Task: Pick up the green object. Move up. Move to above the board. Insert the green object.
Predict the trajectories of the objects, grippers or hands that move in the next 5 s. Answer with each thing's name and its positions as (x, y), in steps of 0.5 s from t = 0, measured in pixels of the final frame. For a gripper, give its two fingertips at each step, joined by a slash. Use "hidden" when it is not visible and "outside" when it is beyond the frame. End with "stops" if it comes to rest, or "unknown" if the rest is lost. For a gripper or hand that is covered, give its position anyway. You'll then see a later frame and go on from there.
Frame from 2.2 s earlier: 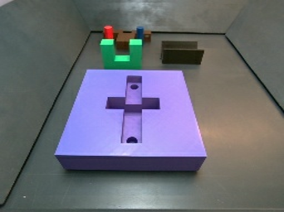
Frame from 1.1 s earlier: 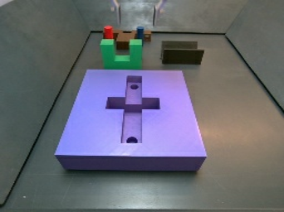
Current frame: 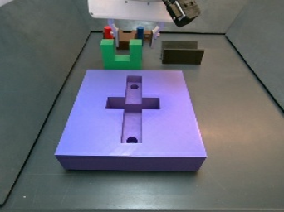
gripper: (150, 47)/(118, 45) (151, 54)/(120, 53) (151, 57)/(120, 55) (153, 58)/(122, 55) (151, 61)/(121, 55) (150, 62)/(120, 56) (148, 64)/(118, 58) (152, 59)/(122, 55) (153, 56)/(121, 53) stops

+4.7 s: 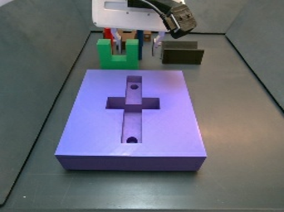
green U-shaped block: (118, 58) (121, 57) (123, 57) (124, 58) (125, 56) (125, 40) (121, 1) hidden hidden hidden (122, 29)
gripper: (152, 54)/(121, 52) (152, 55)/(121, 53) (145, 54)/(131, 53) (146, 54)/(132, 53) (146, 55)/(132, 54) (147, 39)/(132, 38) outside outside outside outside (159, 18)/(134, 17)

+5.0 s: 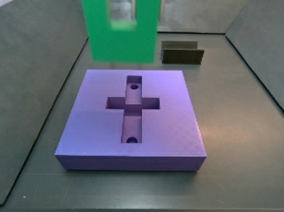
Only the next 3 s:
green U-shaped block: (122, 29) (146, 59) (144, 73) (136, 81) (131, 82) (132, 91) (132, 99)
gripper: (159, 18)/(134, 17) (180, 49)/(156, 49) (176, 66)/(153, 66) (166, 74)/(145, 73) (163, 74)/(141, 74) (162, 84)/(141, 84) (160, 93)/(141, 93)

